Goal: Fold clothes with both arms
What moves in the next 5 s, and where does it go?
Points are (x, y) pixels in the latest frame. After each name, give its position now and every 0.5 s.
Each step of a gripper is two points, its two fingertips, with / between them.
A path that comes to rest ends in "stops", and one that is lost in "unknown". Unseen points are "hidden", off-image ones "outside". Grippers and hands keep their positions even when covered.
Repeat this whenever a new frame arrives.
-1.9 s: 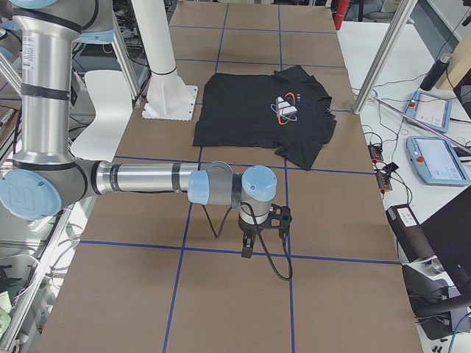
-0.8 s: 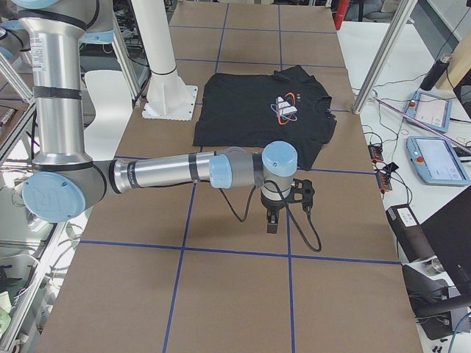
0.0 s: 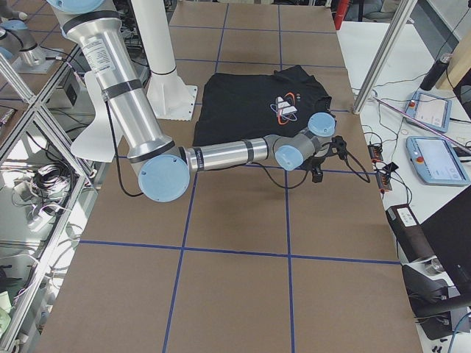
robot's left gripper: outside (299, 5)/(297, 9) (300, 7)/(298, 11) (300, 7)/(298, 11) (300, 7)/(299, 10) (301, 7)/(300, 10) (303, 10)/(301, 13) (305, 27)/(304, 32) (308, 38)/(307, 44) (305, 56)/(304, 62) (301, 63)/(301, 69)
robot's right gripper: (309, 162)/(314, 181) (308, 151)/(315, 167) (308, 152)/(315, 165) (307, 159)/(313, 171) (307, 162)/(311, 171) (308, 165)/(309, 168) (310, 150)/(311, 150) (315, 121)/(315, 121) (310, 111)/(310, 111) (312, 103)/(313, 111) (316, 93)/(318, 107)

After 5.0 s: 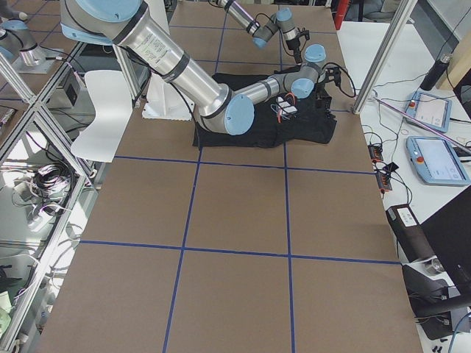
robot's left gripper: (301, 63)/(301, 69) (300, 64)/(300, 69) (300, 64)/(299, 68) (299, 66)/(299, 69) (299, 66)/(299, 69) (299, 68)/(299, 68) (300, 66)/(300, 66) (299, 71)/(299, 71) (308, 80)/(308, 80) (310, 79)/(312, 80) (287, 63)/(291, 65)
robot's right gripper: (316, 93)/(318, 107) (316, 93)/(317, 109) (316, 95)/(318, 110) (317, 95)/(319, 111) (318, 96)/(319, 112) (318, 96)/(319, 112) (317, 98)/(318, 114) (305, 107)/(306, 124) (297, 111)/(298, 129) (295, 114)/(295, 132) (281, 113)/(279, 131)

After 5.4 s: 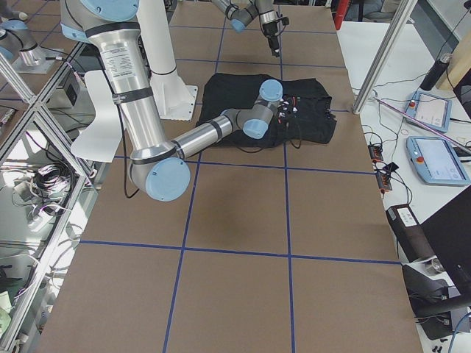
robot's left gripper: (262, 54)/(264, 55) (233, 62)/(235, 64) (222, 69)/(223, 72) (217, 74)/(218, 77) (216, 75)/(218, 78) (217, 74)/(218, 77) (216, 75)/(218, 78) (217, 77)/(218, 79) (218, 76)/(218, 76) stops
robot's right gripper: (255, 118)/(250, 136) (232, 124)/(227, 141) (223, 125)/(219, 142) (222, 125)/(218, 142) (221, 125)/(217, 141) (221, 124)/(217, 140) (222, 123)/(218, 140) (222, 123)/(218, 140) (222, 124)/(218, 141) (215, 127)/(212, 143) (208, 130)/(205, 146)

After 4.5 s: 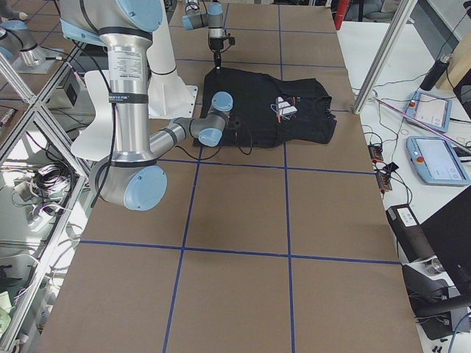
robot's right gripper: (216, 126)/(213, 143) (208, 130)/(205, 145) (205, 132)/(202, 147) (201, 131)/(198, 147) (205, 132)/(202, 148) (208, 129)/(205, 145) (210, 128)/(207, 143) (211, 132)/(207, 147) (209, 134)/(206, 148) (208, 135)/(206, 147) (208, 137)/(207, 144)

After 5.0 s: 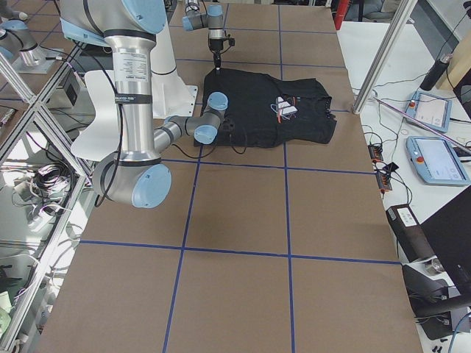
black printed T-shirt: (263, 110) (261, 109) (258, 109) (253, 109) (248, 109) (251, 109) (259, 109) (268, 109) (272, 109) (274, 110) (277, 111)
robot's left gripper: (218, 74)/(218, 75) (218, 74)/(218, 74) (215, 67)/(215, 67) (213, 65)/(213, 65) (209, 65)/(209, 65) (202, 62)/(202, 62) (215, 55)/(215, 55) (253, 53)/(253, 53) (273, 63)/(273, 63) (278, 69)/(278, 69) (280, 69)/(280, 69)
robot's right gripper: (208, 137)/(207, 144) (209, 138)/(209, 139) (202, 137)/(202, 137) (197, 138)/(197, 139) (193, 131)/(193, 131) (189, 124)/(189, 125) (221, 119)/(221, 119) (258, 117)/(258, 117) (284, 128)/(283, 128) (291, 131)/(291, 132) (292, 128)/(292, 129)

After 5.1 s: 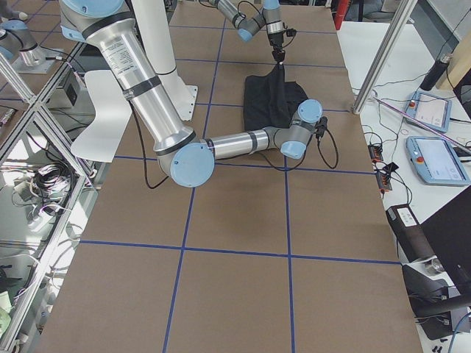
black printed T-shirt: (277, 111) (277, 111) (277, 112) (277, 112) (277, 112) (274, 112) (269, 113) (260, 112) (246, 110) stops
robot's left gripper: (280, 69)/(281, 70) (280, 68)/(284, 69) (277, 61)/(282, 62) (274, 57)/(279, 57) (273, 56)/(278, 56) (273, 56)/(278, 56) (273, 56)/(278, 56) (273, 56)/(278, 56) (271, 58)/(275, 59) (267, 66)/(271, 69) (265, 72)/(269, 75)
robot's right gripper: (293, 129)/(292, 130) (296, 125)/(292, 137) (287, 123)/(281, 141) (261, 136)/(255, 153) (254, 138)/(248, 154) (250, 140)/(246, 152) (236, 136)/(236, 136) (203, 101)/(203, 102) (209, 82)/(205, 92) (241, 82)/(233, 98) (247, 81)/(240, 98)

